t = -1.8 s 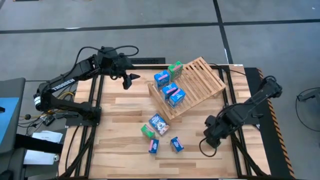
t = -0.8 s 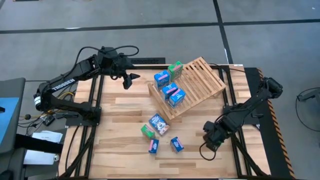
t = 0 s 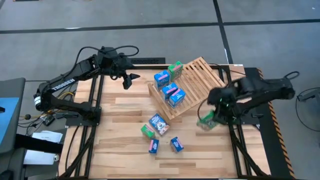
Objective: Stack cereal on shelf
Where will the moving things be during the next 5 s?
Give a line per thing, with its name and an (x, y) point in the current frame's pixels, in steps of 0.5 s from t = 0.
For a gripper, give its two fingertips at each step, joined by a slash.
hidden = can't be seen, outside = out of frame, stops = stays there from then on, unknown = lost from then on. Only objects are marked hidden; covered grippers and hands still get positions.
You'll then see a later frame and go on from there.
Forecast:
green cereal box: (209, 120) (202, 87) (194, 78) (188, 82) (186, 83) (185, 82) (184, 82) (183, 81) stops
robot's right gripper: (213, 122)/(213, 118) (206, 89)/(207, 84) (198, 78)/(196, 73) (194, 82)/(192, 77) (193, 84)/(190, 80) (192, 83)/(188, 78) (191, 84)/(187, 77) (189, 83)/(184, 76) stops

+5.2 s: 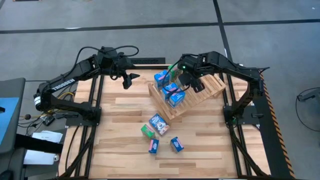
robot's right gripper: (188, 83)/(183, 74) (189, 79)/(185, 70) (193, 74)/(192, 63) (194, 79)/(194, 77) (196, 81)/(196, 80) (192, 73)/(192, 72) (188, 71)/(188, 70) (186, 71)/(186, 70) (190, 79)/(190, 78) (187, 80)/(187, 80) (187, 77)/(187, 77)

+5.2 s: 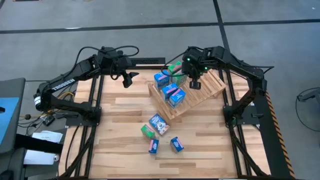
green cereal box: (148, 132) (148, 132) (148, 132) (148, 132) (148, 132) (148, 132) (138, 144) (134, 147) stops
robot's left gripper: (136, 65)/(138, 73) (135, 72)/(137, 80) (137, 106)/(135, 112) (148, 122)/(142, 129) (152, 126)/(144, 138) (151, 127)/(144, 138) (151, 128)/(145, 139) (135, 133)/(133, 143) (131, 131)/(133, 137) (138, 142)/(138, 142) (128, 145)/(128, 145)
robot's right gripper: (188, 76)/(188, 76) (192, 87)/(193, 84) (195, 97)/(196, 90) (197, 108)/(197, 99) (202, 121)/(200, 111) (203, 122)/(202, 113) (203, 122)/(202, 113) (204, 123)/(202, 114) (201, 126)/(200, 117) stops

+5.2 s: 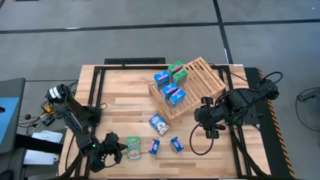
green cereal box: (134, 147) (134, 147) (134, 155) (134, 159) (135, 160) (134, 161) (131, 161) (131, 161) (132, 160) (136, 153) (139, 147)
robot's left gripper: (128, 147)/(128, 147) (128, 147)/(128, 147) (128, 151)/(128, 151) (129, 150)/(129, 150) (129, 159)/(129, 159) (128, 158)/(128, 158) (127, 154)/(127, 154) (123, 161)/(123, 161) (127, 176)/(127, 176) (128, 166)/(128, 166) (130, 143)/(130, 143)

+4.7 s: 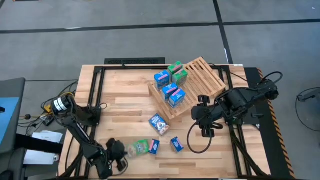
green cereal box: (138, 148) (139, 146) (140, 143) (139, 142) (136, 141) (128, 136) (129, 136) (130, 136) (132, 136) (137, 135) (139, 135)
robot's left gripper: (128, 154)/(128, 154) (130, 141)/(130, 141) (133, 138)/(133, 138) (132, 140)/(132, 140) (128, 138)/(128, 138) (127, 137)/(127, 137) (127, 136)/(127, 136) (130, 135)/(130, 135) (132, 133)/(132, 133) (135, 131)/(135, 131) (140, 129)/(140, 129)
robot's right gripper: (195, 125)/(194, 116) (195, 125)/(194, 116) (195, 125)/(194, 116) (195, 125)/(194, 116) (196, 125)/(195, 116) (194, 123)/(193, 114) (172, 114)/(169, 104) (152, 125)/(145, 115) (146, 129)/(138, 120) (143, 135)/(135, 126) (143, 135)/(135, 126)

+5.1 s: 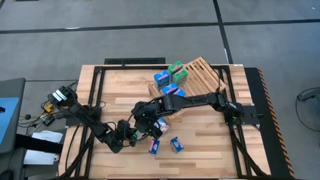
green cereal box: (139, 134) (139, 135) (139, 135) (139, 135) (139, 134) (142, 130) (153, 109) (163, 88) (181, 75) (194, 85) (201, 91)
blue cereal box: (154, 147) (154, 147) (154, 147) (155, 147) (161, 149) (164, 157) stops
robot's left gripper: (140, 130)/(140, 130) (138, 129)/(139, 132) (132, 124)/(136, 130) (128, 125)/(133, 131) (128, 125)/(132, 130) (128, 124)/(132, 130) (128, 125)/(132, 130) (128, 125)/(132, 131) (128, 125)/(133, 131) (129, 125)/(134, 131) (132, 123)/(137, 127)
robot's right gripper: (142, 136)/(134, 126) (144, 137)/(136, 126) (142, 142)/(133, 131) (142, 143)/(134, 132) (144, 144)/(138, 133) (144, 142)/(141, 134) (144, 136)/(142, 131) (153, 100)/(153, 92) (189, 77)/(190, 69) (200, 90)/(200, 83) (198, 94)/(196, 88)

